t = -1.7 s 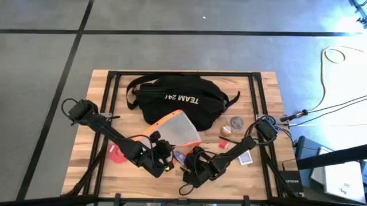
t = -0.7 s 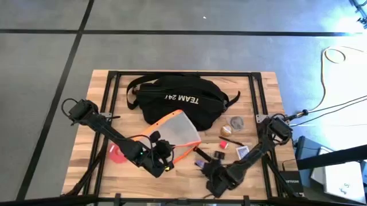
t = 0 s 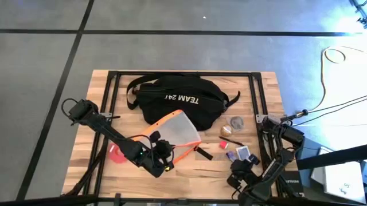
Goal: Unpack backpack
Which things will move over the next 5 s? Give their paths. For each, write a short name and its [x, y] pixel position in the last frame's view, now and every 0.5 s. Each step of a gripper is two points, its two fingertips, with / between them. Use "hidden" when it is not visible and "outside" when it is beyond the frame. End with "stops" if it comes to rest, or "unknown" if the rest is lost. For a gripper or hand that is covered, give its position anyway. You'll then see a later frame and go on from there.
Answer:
mesh pouch with orange trim: [169, 138] [169, 138] [168, 138] [167, 137] [166, 135] [165, 134] [164, 133] [161, 132] [160, 132] stops
left gripper: [174, 145]/[174, 147] [175, 145]/[175, 146] [175, 144]/[175, 146] [174, 144]/[174, 145] [174, 143]/[174, 145] [173, 142]/[173, 144] [171, 140]/[171, 141] [169, 138]/[169, 140] [168, 138]/[168, 140] [167, 139]/[168, 145] [166, 139]/[168, 152]
right gripper: [236, 160]/[232, 163] [225, 153]/[219, 162] [214, 148]/[205, 161] [195, 148]/[187, 159] [177, 148]/[168, 157] [167, 147]/[158, 157] [163, 146]/[156, 157] [161, 144]/[154, 154] [160, 142]/[153, 152] stops

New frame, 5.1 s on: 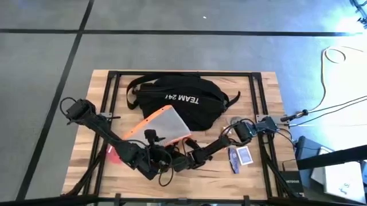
black TEAM 247 bag: [181, 102] [181, 102] [181, 102] [181, 102] [181, 102] [182, 103] [182, 104] [183, 107] [184, 109] stops
mesh pouch with orange trim: [158, 132] [153, 130] [153, 134] [153, 134] [153, 134] [155, 136] [160, 137] [167, 137] [171, 136] [173, 136] [174, 134]
left gripper: [165, 138]/[168, 152] [146, 122]/[149, 137] [154, 139]/[153, 154] [146, 121]/[143, 137] [144, 113]/[146, 124] [147, 115]/[149, 125] [151, 117]/[152, 128] [155, 123]/[156, 131] [159, 128]/[160, 132] [161, 131]/[161, 133] [162, 131]/[162, 132]
right gripper: [158, 144]/[155, 150] [157, 144]/[155, 148] [159, 151]/[158, 153] [159, 151]/[158, 153] [159, 151]/[158, 153] [160, 153]/[159, 155] [164, 156]/[163, 157] [171, 157]/[170, 159] [175, 158]/[173, 160] stops

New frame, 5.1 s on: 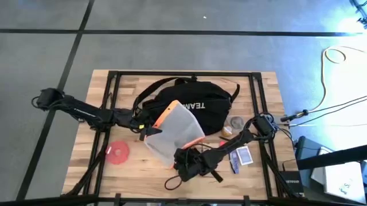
mesh pouch with orange trim: [174, 134] [184, 132] [211, 138] [223, 135] [224, 131] [223, 130] [221, 131] [225, 115] [166, 125] [147, 156] [141, 176]
left gripper: [162, 130]/[162, 132] [174, 136]/[174, 138] [197, 142]/[197, 144] [207, 136]/[207, 138] [212, 129]/[212, 131] [216, 130]/[216, 132] [217, 132]/[217, 134] [209, 116]/[209, 118] [165, 125]/[165, 127] [141, 148]/[140, 149] [134, 175]/[133, 176]
right gripper: [175, 158]/[174, 160] [183, 151]/[182, 153] [215, 152]/[214, 153] [235, 148]/[234, 149] [240, 144]/[239, 145] [238, 141]/[236, 144] [237, 136]/[232, 143] [231, 133]/[220, 137] [228, 136]/[219, 137] [225, 134]/[219, 137] [222, 134]/[219, 137]

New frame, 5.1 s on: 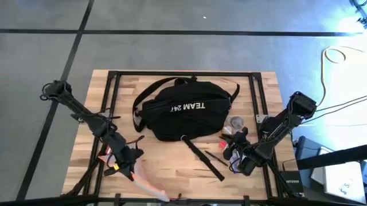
mesh pouch with orange trim: [140, 179] [164, 162] [164, 164] stops
pink round sponge: [118, 152] [118, 152] [118, 152] [118, 152] [118, 152] [118, 152] [118, 152] [118, 152] [118, 152] [118, 153] [114, 144]
left gripper: [134, 180]/[132, 181] [154, 147]/[153, 149] [152, 150]/[153, 158] [155, 151]/[154, 163] [142, 152]/[140, 164] [129, 152]/[126, 164] [124, 150]/[120, 162] [121, 149]/[117, 160] [120, 149]/[116, 159] [119, 150]/[116, 157] [111, 144]/[107, 151]
right gripper: [222, 134]/[219, 137] [218, 135]/[217, 137] [201, 135]/[196, 144] [177, 141]/[172, 153] [163, 148]/[159, 160] [161, 149]/[158, 161] [161, 149]/[158, 161] [161, 149]/[158, 161] [161, 149]/[158, 161] [161, 149]/[158, 161] [166, 146]/[162, 157]

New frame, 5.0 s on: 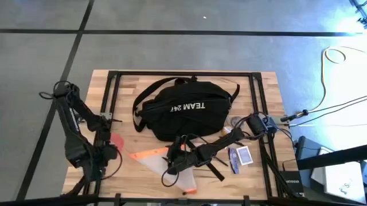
pink round sponge: [114, 144] [124, 175] [127, 196] [137, 194] [146, 186] [148, 184] [149, 184] [164, 182] [189, 177] [222, 146] [233, 139]
left gripper: [111, 144]/[107, 151] [120, 177]/[114, 190] [122, 197]/[112, 205] [133, 193]/[123, 203] [142, 185]/[132, 194] [144, 183]/[134, 192] [145, 182]/[133, 192] [144, 167]/[133, 178] [141, 143]/[135, 156] [135, 138]/[130, 152] [135, 141]/[130, 155]
right gripper: [166, 146]/[162, 157] [166, 149]/[170, 167] [159, 176]/[161, 191] [153, 170]/[156, 186] [152, 175]/[158, 189] [152, 175]/[160, 184] [153, 176]/[161, 183] [166, 174]/[173, 182] [189, 171]/[193, 181] [224, 142]/[220, 150] [235, 136]/[228, 143]

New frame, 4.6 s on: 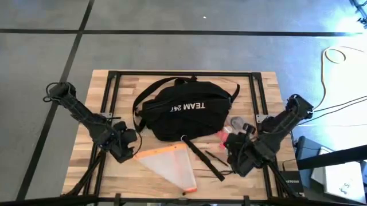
black TEAM 247 bag: [185, 110] [185, 110] [185, 110] [185, 110] [185, 110] [185, 110] [185, 110] [183, 106] [180, 118] [177, 130] [174, 142]
mesh pouch with orange trim: [168, 165] [168, 165] [168, 165] [168, 165] [168, 165] [169, 166] [170, 167] [170, 167] [170, 171] [170, 175] [171, 179]
pink round sponge: [229, 138] [234, 140] [239, 142] stops
left gripper: [134, 138]/[129, 152] [135, 142]/[130, 156] [136, 146]/[131, 160] [140, 148]/[136, 162] [147, 148]/[144, 162] [150, 149]/[147, 162] [151, 151]/[147, 163] [149, 152]/[146, 165] [144, 153]/[146, 164] [140, 153]/[145, 163] [135, 154]/[144, 163]
right gripper: [232, 135]/[225, 142] [235, 136]/[229, 143] [239, 137]/[233, 144] [240, 136]/[231, 144] [217, 135]/[210, 143] [195, 135]/[192, 142] [183, 136]/[182, 140] [178, 132]/[177, 134] [178, 135]/[177, 137] [178, 138]/[176, 140] [177, 141]/[176, 144]

